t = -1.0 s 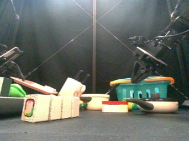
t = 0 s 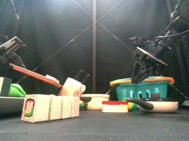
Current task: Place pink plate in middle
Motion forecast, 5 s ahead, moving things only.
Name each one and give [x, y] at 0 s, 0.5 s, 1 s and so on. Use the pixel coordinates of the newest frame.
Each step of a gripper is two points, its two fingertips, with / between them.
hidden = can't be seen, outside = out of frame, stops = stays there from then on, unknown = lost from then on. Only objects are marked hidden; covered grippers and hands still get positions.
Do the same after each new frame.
pink plate: [36, 76] [37, 68] [38, 62] [51, 55] [72, 51] [97, 61] [123, 71] [143, 83] [145, 105] [143, 110] [139, 115]
small white block: [53, 79] [55, 71] [59, 65] [72, 57] [94, 56] [121, 65] [149, 74] [172, 86] [178, 105] [175, 107] [174, 112]
toy sandwich roll: [50, 108] [50, 108] [50, 108] [50, 108] [50, 108] [50, 108] [50, 108] [50, 108] [50, 108] [50, 108] [45, 108]
left gripper: [26, 69]/[23, 72] [25, 59]/[22, 62] [24, 51]/[21, 54] [34, 45]/[31, 48] [51, 42]/[48, 46] [71, 51]/[68, 55] [91, 60]/[88, 63] [108, 71]/[104, 74] [111, 89]/[107, 92] [107, 95]/[102, 98] [109, 90]/[91, 100]
right gripper: [132, 82]/[135, 84] [132, 82]/[135, 84] [132, 82]/[135, 84] [132, 82]/[135, 83] [132, 79]/[134, 80] [134, 77]/[136, 79] [136, 75]/[138, 77] [137, 74]/[140, 76] [137, 77]/[140, 79] stops

